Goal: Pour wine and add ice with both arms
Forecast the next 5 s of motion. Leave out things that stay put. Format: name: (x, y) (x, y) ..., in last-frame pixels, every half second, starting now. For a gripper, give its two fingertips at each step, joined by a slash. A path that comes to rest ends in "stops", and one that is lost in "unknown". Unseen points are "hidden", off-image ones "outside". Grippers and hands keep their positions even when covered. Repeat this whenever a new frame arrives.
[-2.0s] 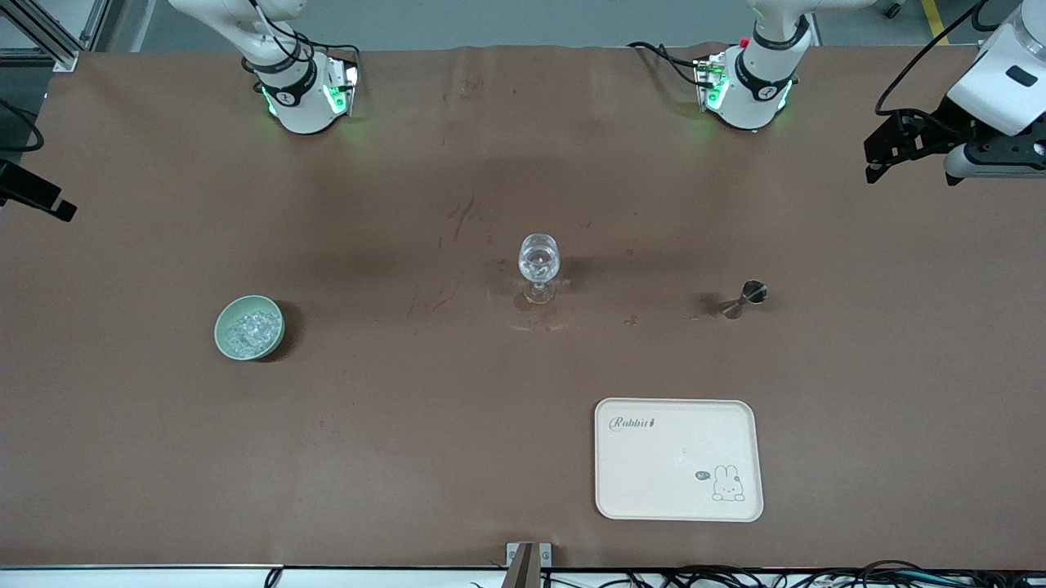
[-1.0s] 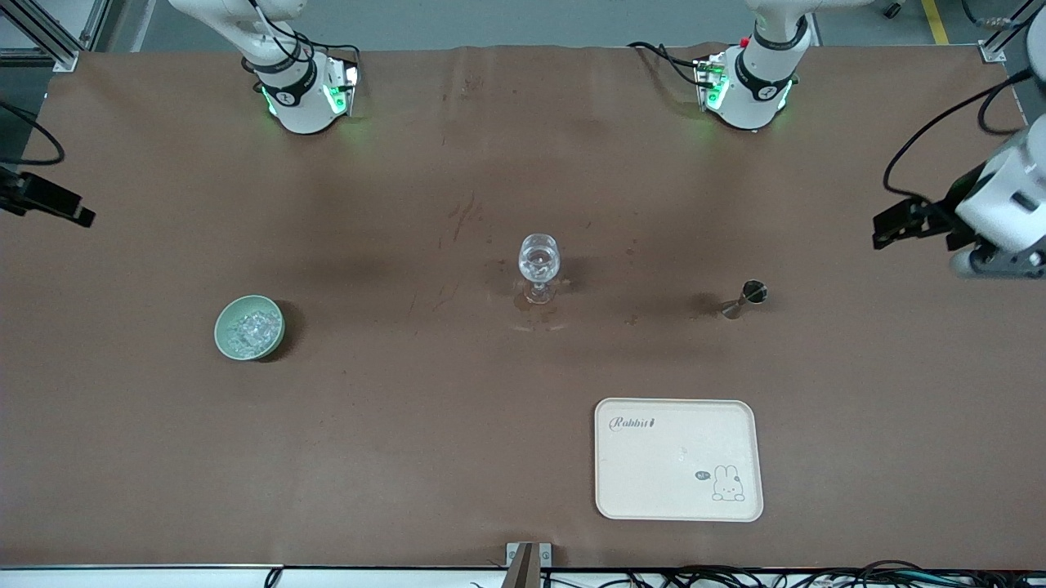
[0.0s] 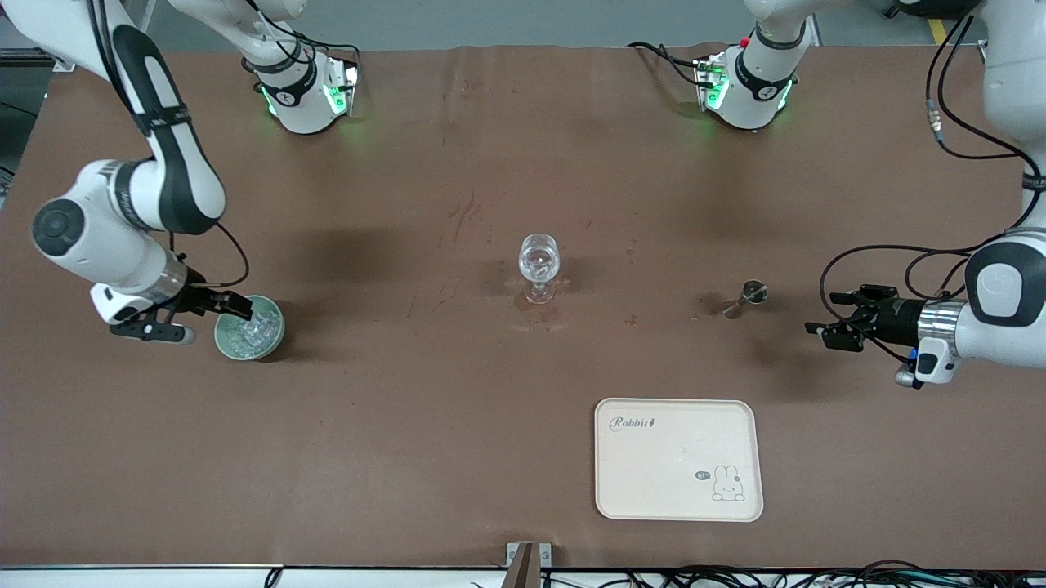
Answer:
metal jigger: (747, 299) (747, 299) (747, 299) (747, 299) (747, 299) (745, 302) (715, 302) (644, 272) (588, 249) (561, 236) (562, 242)
clear ice cube: (257, 323) (257, 323) (257, 323) (257, 323) (257, 323) (257, 323) (250, 319) (196, 298) (115, 252) (58, 230) (59, 237)
robot's left gripper: (808, 326)/(830, 299) (783, 342)/(793, 307) (754, 329)/(763, 294) (737, 314)/(745, 288) (731, 309)/(736, 293) (732, 309)/(735, 301) (701, 309)/(704, 300) (632, 282)/(637, 272) (582, 266)/(588, 257) (572, 256)/(579, 247) (568, 254)/(574, 244)
robot's right gripper: (201, 311)/(245, 316) (226, 323)/(264, 324) (237, 324)/(261, 325) (241, 326)/(263, 326) (243, 325)/(261, 325) (246, 325)/(257, 325) (235, 319)/(246, 319) (177, 295)/(190, 296) (87, 235)/(102, 238) (37, 230)/(53, 232) (34, 234)/(50, 237)

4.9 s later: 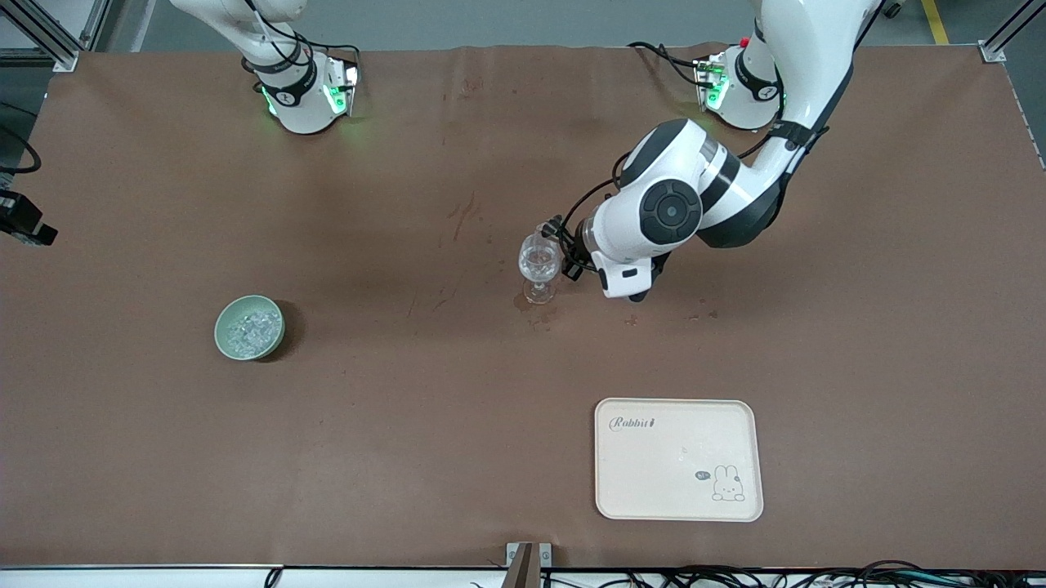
metal jigger: (554, 232) (581, 269) (618, 319) (682, 411) (698, 442) stops
clear ice cube: (52, 238) (74, 234) (134, 227) (329, 221) (479, 234) (535, 244) (544, 252) (544, 256) stops
robot's left gripper: (569, 252)/(574, 243) (570, 268)/(574, 257) (618, 326)/(620, 314) (668, 427)/(665, 415) (691, 459)/(686, 448) (691, 459)/(683, 440) (729, 465)/(713, 417) (775, 400)/(790, 360) (796, 318)/(840, 289) (834, 250)/(902, 241) (861, 198)/(936, 196)
robot's right gripper: (34, 234)/(50, 237) (35, 234)/(50, 237) (119, 225)/(134, 228) (325, 215)/(338, 220) (473, 229)/(484, 235) (524, 230)/(535, 236) (528, 243)/(539, 249) (529, 245)/(540, 251) (528, 246)/(541, 252) (525, 245)/(542, 255) (464, 245)/(505, 272)

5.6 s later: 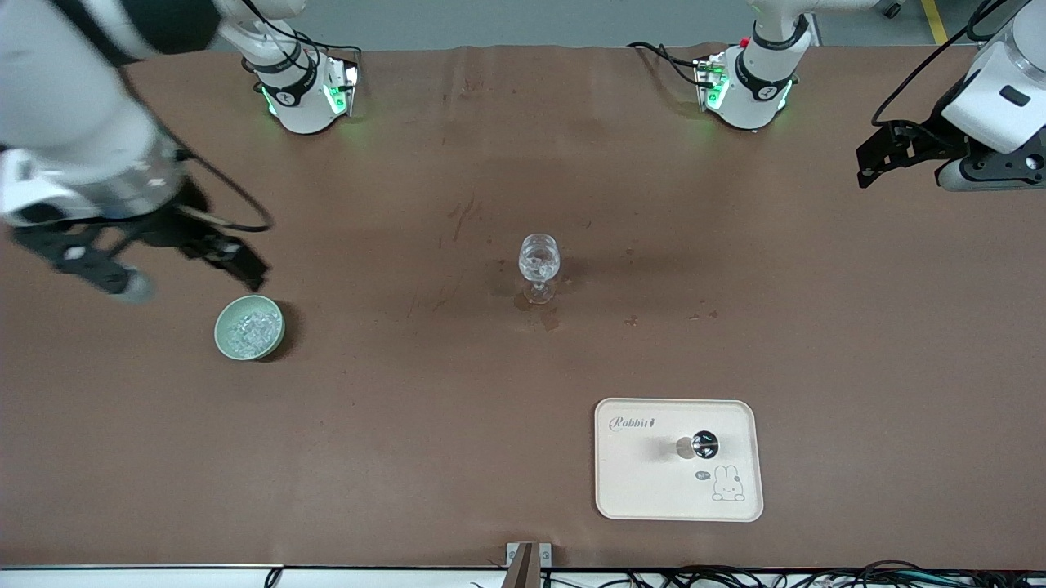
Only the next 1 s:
robot's right gripper: (188, 254)/(246, 284) (15, 249)/(82, 271) (12, 237)/(79, 254)

